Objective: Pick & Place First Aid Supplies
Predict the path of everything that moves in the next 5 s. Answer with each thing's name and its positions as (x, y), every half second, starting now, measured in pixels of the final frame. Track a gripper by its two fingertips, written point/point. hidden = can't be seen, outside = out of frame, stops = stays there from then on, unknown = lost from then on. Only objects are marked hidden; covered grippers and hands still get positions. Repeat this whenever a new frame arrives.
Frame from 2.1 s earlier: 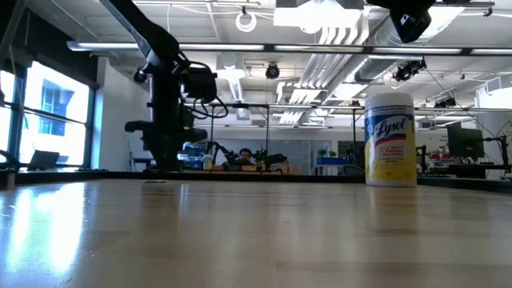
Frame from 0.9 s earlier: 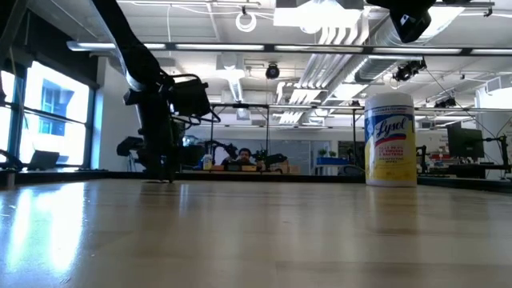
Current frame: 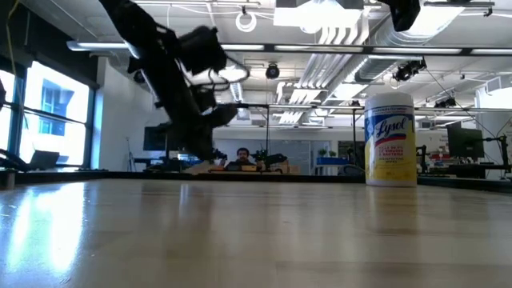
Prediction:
small tan paper packet: (199, 168) (266, 119) (286, 54) (305, 34) hidden hidden hidden hidden hidden hidden hidden
robot's left gripper: (207, 163)/(207, 163) (270, 109)/(270, 109) (284, 40)/(284, 40) (301, 17)/(301, 17) (298, 40)/(299, 21) (294, 37)/outside (291, 46)/(292, 6) (291, 48)/(293, 9) (268, 42)/(276, 14) (87, 86)/(69, 48) outside
robot's right gripper: outside (327, 17)/(322, 25) (322, 29)/(307, 32) (302, 43)/(298, 44) (320, 77)/(320, 77) outside outside outside outside outside outside

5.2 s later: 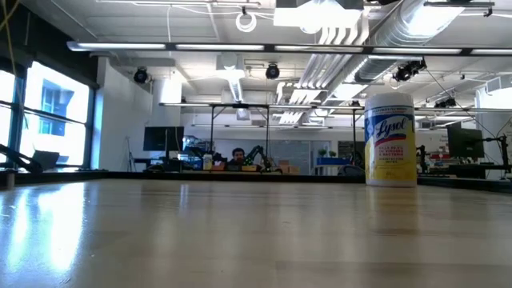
printed first aid packet: hidden hidden hidden hidden hidden (188, 4) (258, 6) (270, 20) hidden hidden hidden
robot's left gripper: outside outside outside outside (114, 23)/(114, 23) outside outside outside (228, 41)/(218, 10) (221, 47)/(213, 17) (222, 47)/(213, 17)
robot's right gripper: outside outside outside outside (381, 9)/(359, 13) outside outside (265, 11)/(263, 12) (407, 18)/(406, 18) outside outside

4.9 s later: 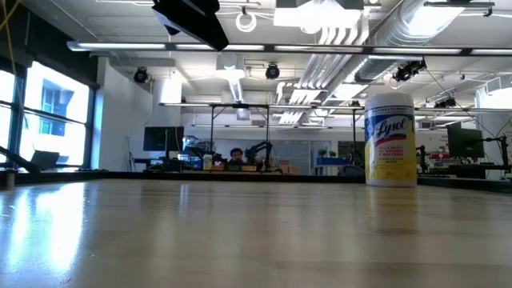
robot's left gripper: (223, 46)/(213, 17) (222, 47)/(212, 18) (223, 48)/(211, 23) (229, 49)/(223, 31) (187, 85)/(186, 85) (184, 98)/(184, 98) (166, 93)/(166, 93) (158, 94)/(158, 94) (149, 108)/(149, 108) (153, 104)/(153, 104) (142, 100)/(142, 100)
robot's right gripper: outside outside outside outside (377, 45)/(376, 47) (339, 75)/(339, 76) (384, 53)/(383, 54) (397, 81)/(396, 81) (398, 83)/(398, 83) (394, 90)/(393, 90) (394, 90)/(394, 90)

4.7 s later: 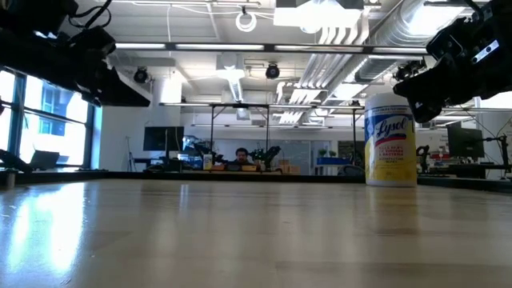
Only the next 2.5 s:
robot's left gripper: (149, 102)/(150, 102) (128, 58)/(127, 57) (135, 82)/(134, 82) stops

